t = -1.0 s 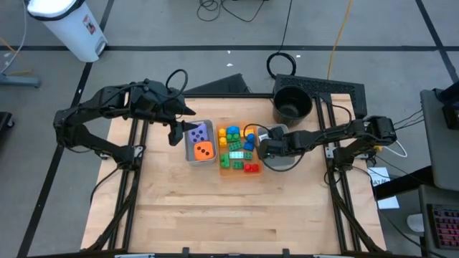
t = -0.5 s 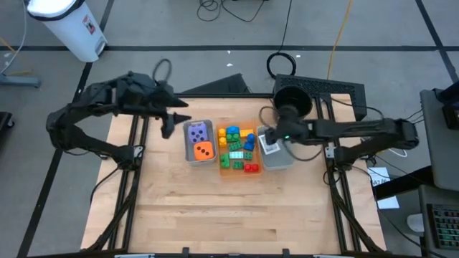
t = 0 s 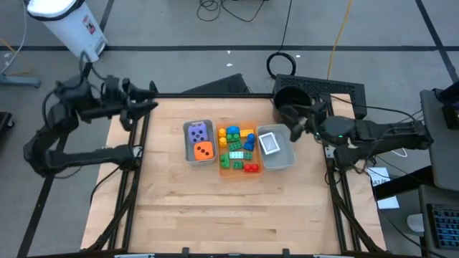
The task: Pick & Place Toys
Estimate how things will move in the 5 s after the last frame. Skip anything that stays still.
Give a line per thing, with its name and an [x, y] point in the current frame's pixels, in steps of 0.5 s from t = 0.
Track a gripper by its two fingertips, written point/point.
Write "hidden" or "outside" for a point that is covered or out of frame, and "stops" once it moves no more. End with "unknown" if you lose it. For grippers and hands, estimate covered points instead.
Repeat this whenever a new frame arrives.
robot's left gripper: [161, 92]/[162, 102] [143, 99]/[144, 108] [148, 107]/[150, 114] [168, 114]/[167, 122] [174, 121]/[173, 125] [179, 125]/[179, 125] stops
robot's right gripper: [281, 113]/[292, 106] [302, 117]/[305, 111] [315, 121]/[315, 121] [295, 142]/[295, 142] [294, 143]/[294, 143] [291, 141]/[291, 141] stops

